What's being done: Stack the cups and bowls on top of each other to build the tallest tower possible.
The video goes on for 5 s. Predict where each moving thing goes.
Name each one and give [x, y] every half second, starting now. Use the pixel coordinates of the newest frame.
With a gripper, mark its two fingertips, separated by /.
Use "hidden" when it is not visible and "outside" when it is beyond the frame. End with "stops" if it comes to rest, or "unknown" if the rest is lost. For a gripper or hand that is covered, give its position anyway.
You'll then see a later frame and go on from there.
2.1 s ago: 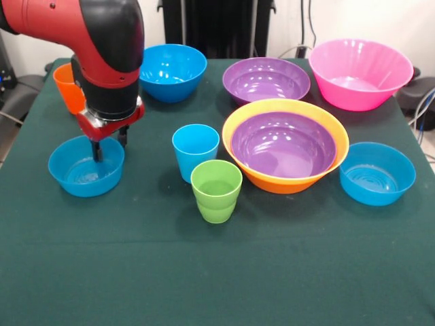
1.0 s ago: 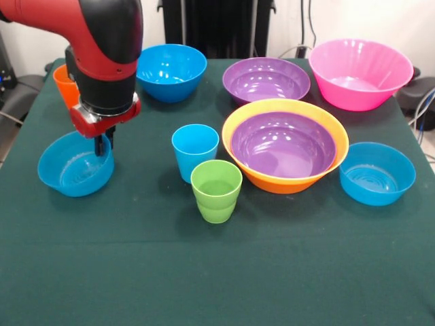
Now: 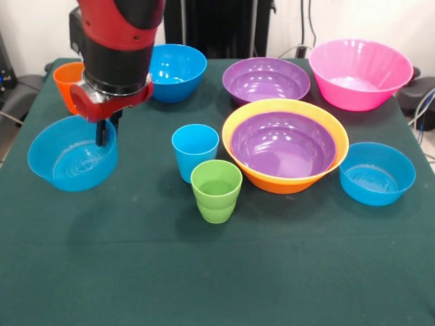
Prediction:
translucent blue bowl: [73, 153] [80, 137] [107, 132] [155, 154] [190, 176] [217, 187] [241, 174] [261, 149] [257, 132] [251, 128] [245, 129]
gripper: [110, 140]/[110, 140] [119, 128]/[119, 128] [146, 124]/[146, 124] [194, 147]/[194, 147] [228, 169]/[228, 169] [252, 181]/[252, 181] [274, 168]/[274, 168] [289, 141]/[289, 141] [282, 122]/[282, 122] [277, 120]/[277, 120] [271, 121]/[271, 121]

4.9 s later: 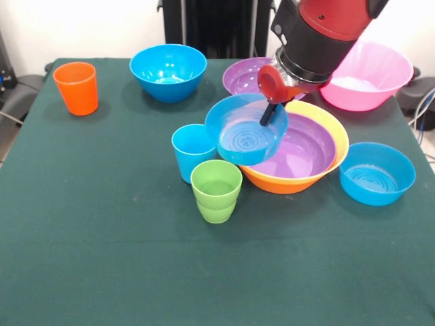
translucent blue bowl: [247, 129] [240, 131] [232, 134] [230, 137] [226, 136] [225, 135] [223, 135] [223, 136] [223, 136] [223, 134] [232, 135]
gripper: [271, 121]/[271, 121] [265, 124]/[265, 124] [256, 128]/[256, 128] [254, 130]/[254, 130] [251, 129]/[251, 129] [249, 127]/[249, 127] [249, 131]/[249, 131] [248, 133]/[248, 133] [248, 133]/[248, 133] [250, 132]/[250, 132] [258, 132]/[258, 132]

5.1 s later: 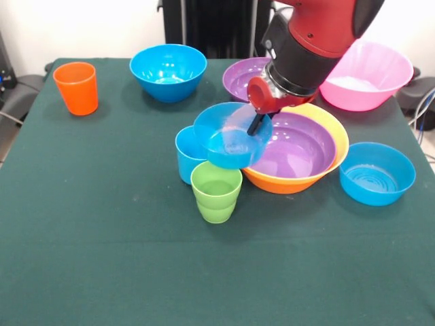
translucent blue bowl: [233, 135] [232, 132] [232, 132] [231, 132] [229, 131] [223, 128] [222, 128] [224, 128] [224, 128] [220, 128] [217, 133]
gripper: [258, 132]/[258, 132] [259, 132]/[259, 132] [259, 132]/[259, 132] [258, 131]/[258, 131] [256, 130]/[256, 130] [249, 125]/[249, 125] [249, 125]/[249, 125] [250, 125]/[250, 125] [251, 125]/[251, 125] [246, 125]/[246, 125] [243, 131]/[243, 131]

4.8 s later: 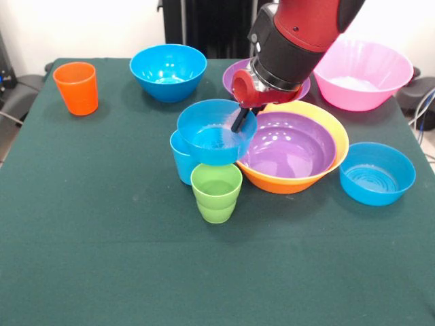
translucent blue bowl: [217, 132] [218, 137] [219, 140] [219, 135] [220, 130] [222, 130] [222, 130] [225, 131] stops
gripper: [242, 128]/[242, 128] [244, 137]/[244, 137] [245, 138]/[245, 138] [243, 132]/[243, 132] [247, 127]/[247, 127] [248, 127]/[248, 127] [248, 127]/[248, 127] [248, 128]/[248, 128] [259, 130]/[240, 133] stops

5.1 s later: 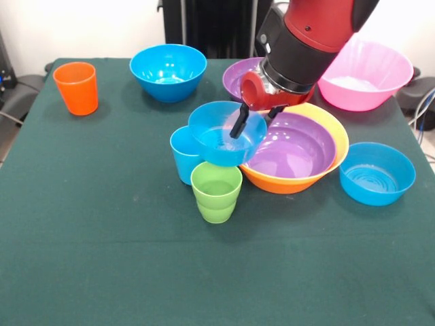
translucent blue bowl: [227, 133] [227, 133] [227, 133] [227, 133] [227, 133] [223, 134] [209, 136] [203, 139] stops
gripper: [261, 131]/[241, 135] [261, 130]/[241, 133] [261, 129]/[241, 133] [260, 128]/[241, 132] [260, 128]/[241, 132] [256, 128]/[237, 131] [241, 125]/[220, 128] [238, 124]/[217, 127] [247, 127]/[227, 130] [252, 128]/[232, 132] [255, 131]/[234, 135]

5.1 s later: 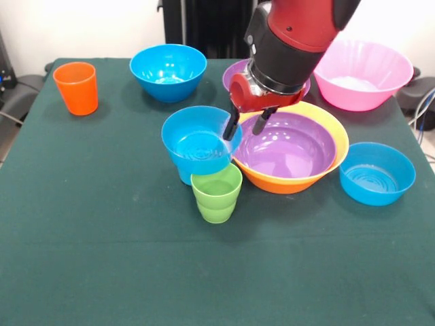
translucent blue bowl: [202, 140] [202, 140] [209, 139] [213, 142] [221, 140] [236, 135] [271, 150] [278, 151] stops
gripper: [256, 133]/[235, 137] [253, 135]/[232, 140] [258, 136]/[237, 142] [266, 137]/[244, 143] [270, 133]/[248, 140] [276, 115]/[255, 122] [273, 103]/[252, 110] [266, 105]/[244, 110] [248, 126]/[225, 132] [241, 156]/[216, 161] [241, 160]/[215, 164]

